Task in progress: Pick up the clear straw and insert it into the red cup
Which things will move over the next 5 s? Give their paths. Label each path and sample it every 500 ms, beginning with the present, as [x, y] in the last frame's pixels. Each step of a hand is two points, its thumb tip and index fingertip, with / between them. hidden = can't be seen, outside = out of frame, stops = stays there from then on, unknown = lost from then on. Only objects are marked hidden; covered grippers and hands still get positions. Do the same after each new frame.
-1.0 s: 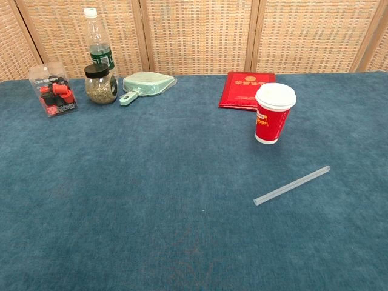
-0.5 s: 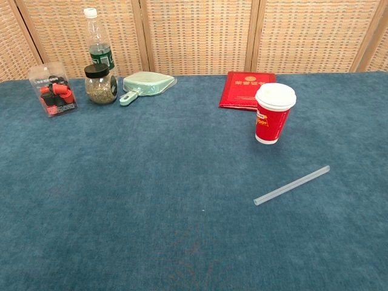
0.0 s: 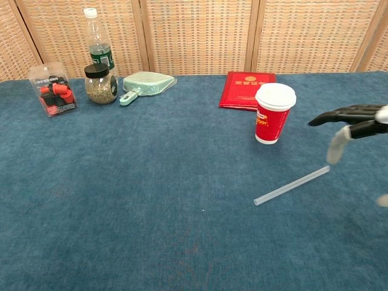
clear straw: [292, 185] [292, 185] [292, 185] [292, 185] [292, 185] [292, 185] [295, 186] [293, 184] [288, 176] [281, 136] [282, 49]
five-fingered robot hand: [378, 201]/[332, 162] [318, 194]/[289, 170] [289, 201]/[271, 185] [281, 201]/[268, 189] [280, 202]/[269, 190] [279, 201]/[271, 191] [279, 200]/[275, 194] [274, 198]/[272, 192] [268, 189]/[267, 181] [262, 139]/[262, 128] [264, 34]/[270, 27]

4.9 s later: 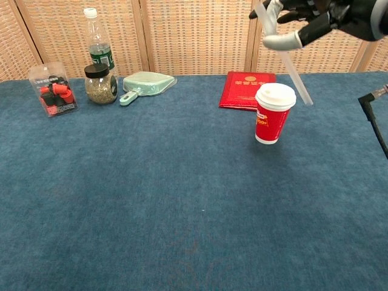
clear straw: [284, 55] [275, 28] [267, 21] [264, 25] [260, 32] [259, 38] [260, 43] [262, 53] [265, 71] [266, 90] [271, 100]
five-fingered robot hand: [264, 41]/[270, 33] [262, 7]/[268, 5] [257, 0]/[263, 0] [254, 1]/[260, 0] [250, 10]/[257, 7] [248, 19]/[255, 14] [248, 25]/[255, 20] [250, 35]/[256, 30] [253, 52]/[259, 47] [255, 73]/[260, 67] [250, 82]/[253, 60]

